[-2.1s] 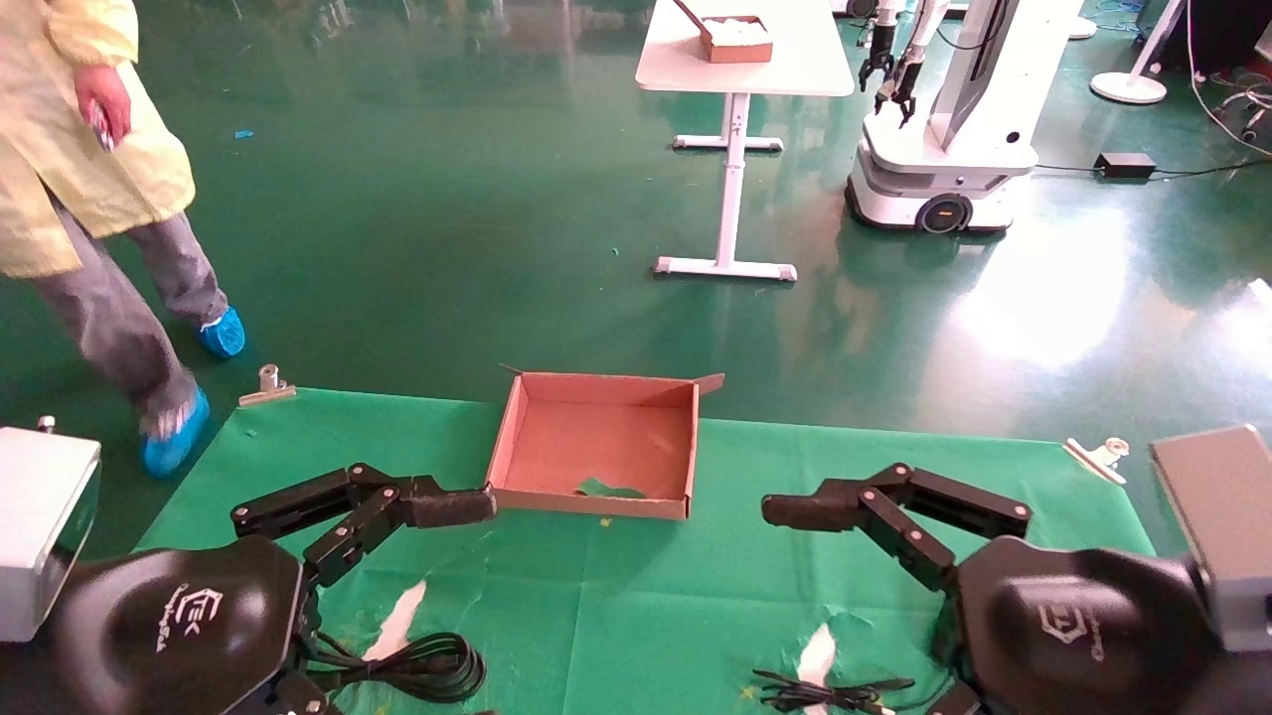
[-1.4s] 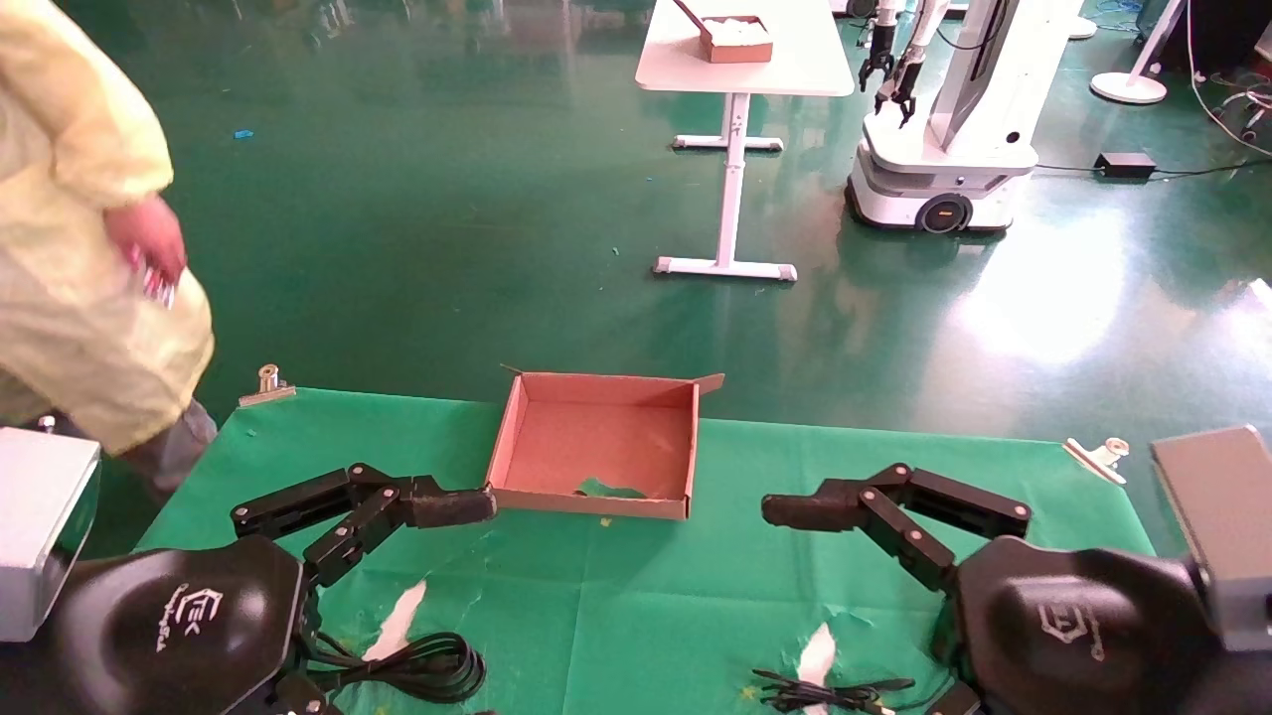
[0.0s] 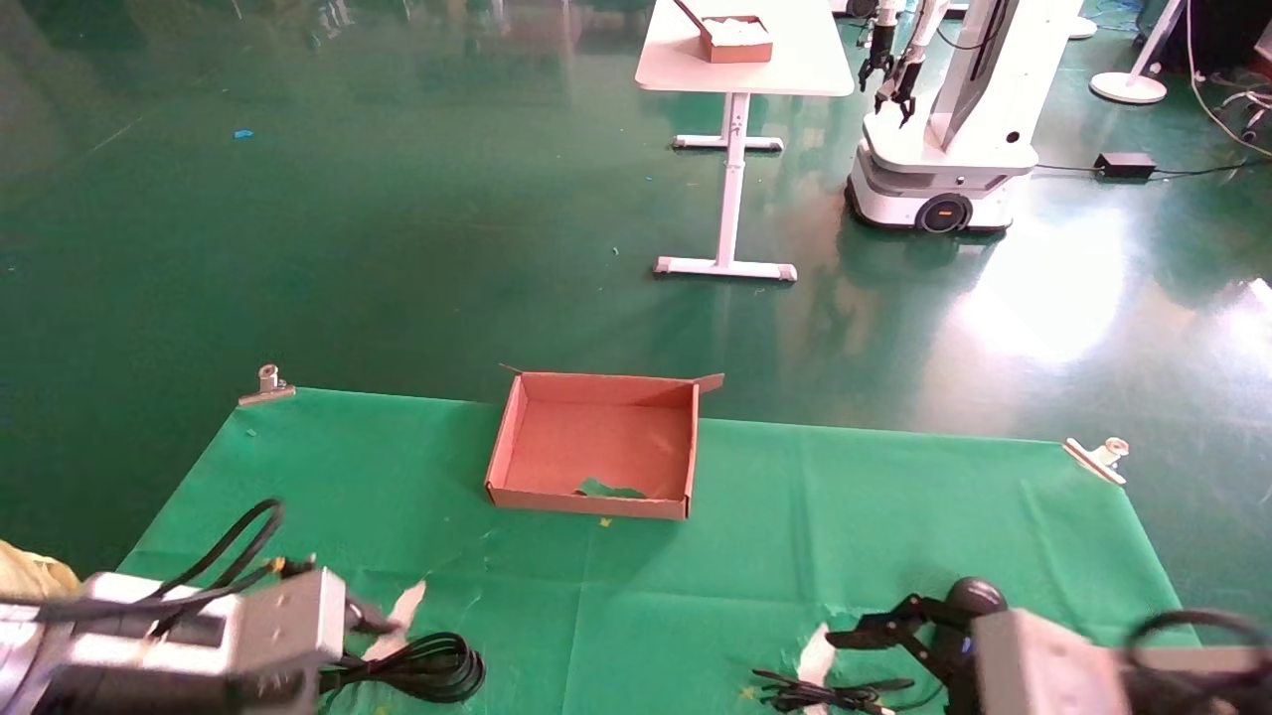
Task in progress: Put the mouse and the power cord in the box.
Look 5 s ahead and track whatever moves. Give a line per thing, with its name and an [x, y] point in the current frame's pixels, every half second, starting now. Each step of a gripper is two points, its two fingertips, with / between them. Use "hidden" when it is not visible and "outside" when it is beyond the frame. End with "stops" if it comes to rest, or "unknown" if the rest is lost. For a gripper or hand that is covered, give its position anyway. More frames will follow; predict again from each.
coiled black power cord: [394, 667] [394, 667] [394, 667] [394, 667] [394, 667] [394, 667] [394, 667] [395, 664] [397, 655] [400, 646] [480, 548]
robot's left gripper: outside/[416, 653] outside/[378, 643] outside/[372, 642] [376, 713]/[370, 634] [374, 711]/[368, 631] [374, 710]/[368, 630] [374, 709]/[368, 632] [377, 700]/[372, 642] [379, 684]/[377, 657] [379, 675]/[378, 663] [432, 599]/[431, 587]
robot's right gripper: outside/[830, 639] outside/[844, 637] outside/[872, 628] outside/[877, 643] outside/[856, 646] [837, 707]/[844, 623] [837, 704]/[844, 622] [833, 696]/[838, 631] [831, 680]/[833, 649] [830, 668]/[831, 660] [846, 586]/[847, 582]

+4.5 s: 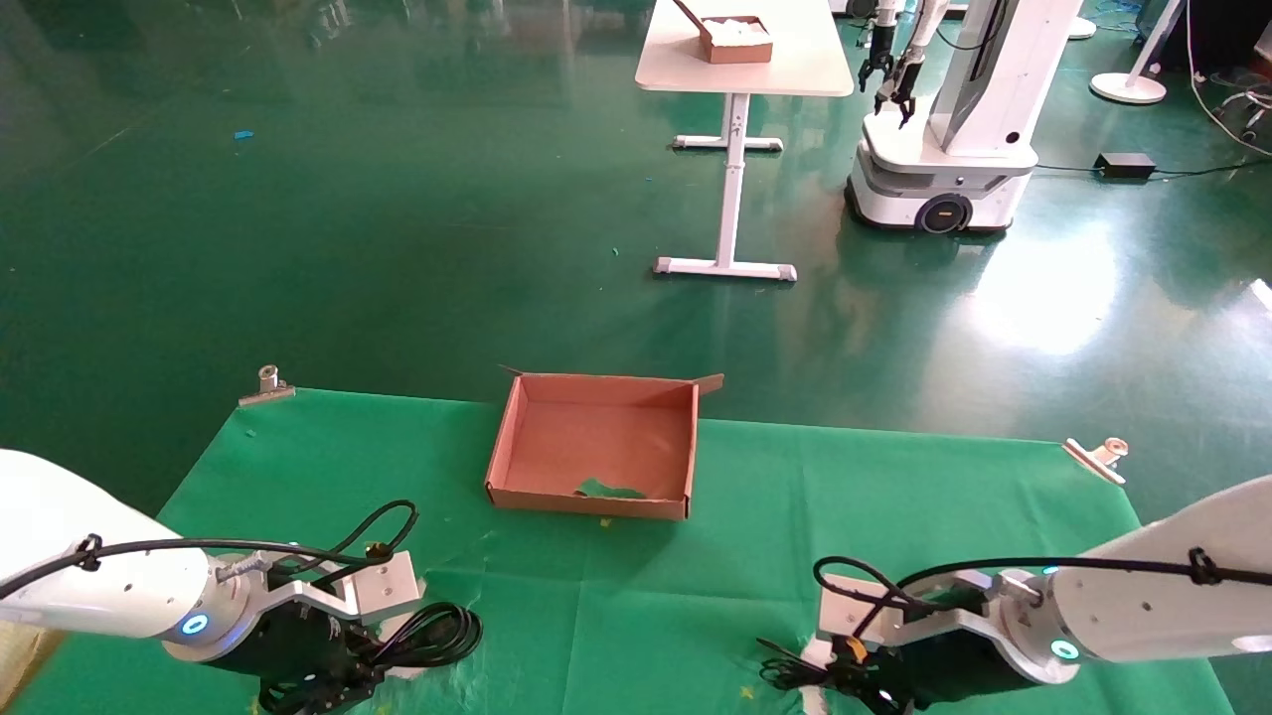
coiled black power cord: [400, 646] [480, 548] [560, 450] [610, 398] [616, 416] [622, 433] stops
black wired mouse: [972, 612] [969, 596] [966, 581] [936, 555] [868, 512] [799, 469] [633, 454] [604, 470] [612, 475] stops
robot's left gripper: [379, 675]/[378, 663] [432, 599]/[431, 587] [561, 450]/[561, 440] [575, 407]/[577, 397] [544, 392]/[545, 372] [356, 374]/[346, 328] [254, 417]/[235, 346] [246, 423]/[225, 347] [249, 423]/[227, 347] [284, 493]/[262, 419] [377, 608]/[354, 532]
robot's right gripper: [830, 668]/[831, 660] [846, 586]/[847, 582] [900, 464]/[902, 460] [949, 434]/[951, 430] [922, 350]/[923, 346] [773, 299]/[775, 294] [613, 337]/[614, 333] [632, 387]/[633, 382] [628, 391]/[634, 372] [625, 423]/[644, 375] [642, 457]/[676, 385]

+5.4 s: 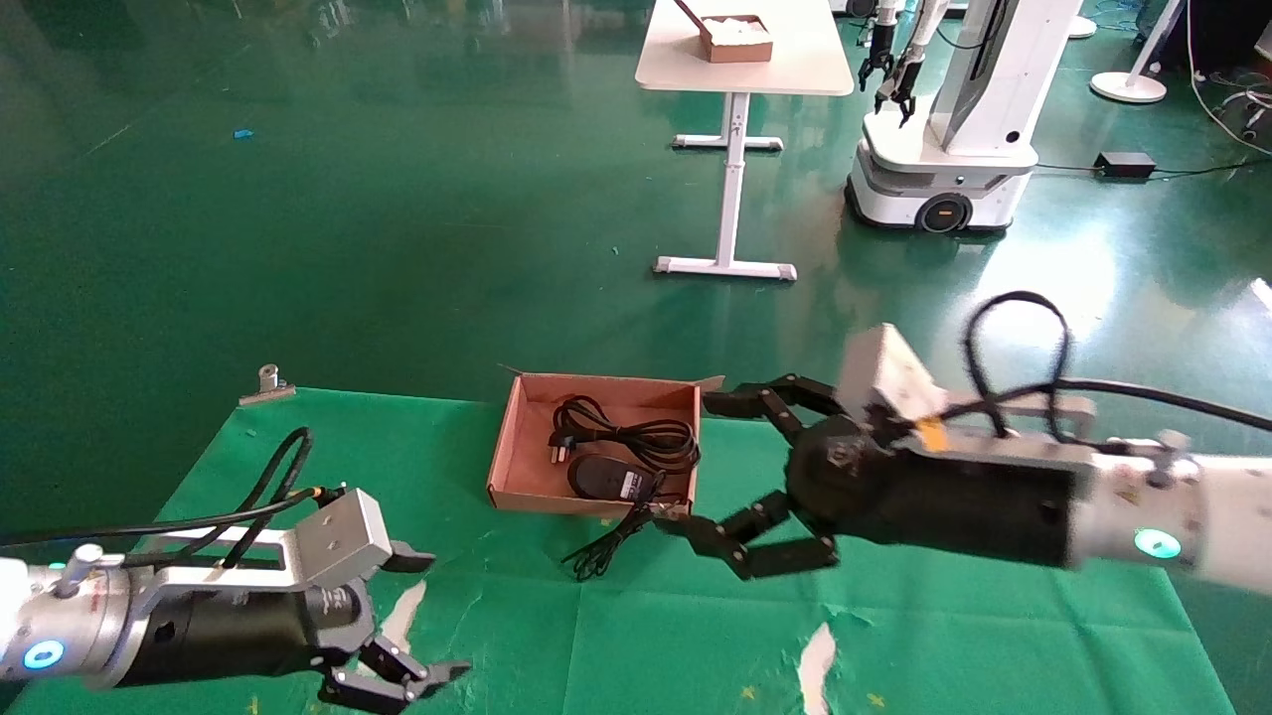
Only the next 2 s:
robot's left gripper: [453, 664]/[433, 578] [514, 696]/[500, 576] [472, 712]/[472, 529] stops
robot's right gripper: [673, 489]/[709, 401] [730, 579]/[756, 453] [780, 695]/[788, 518] stops

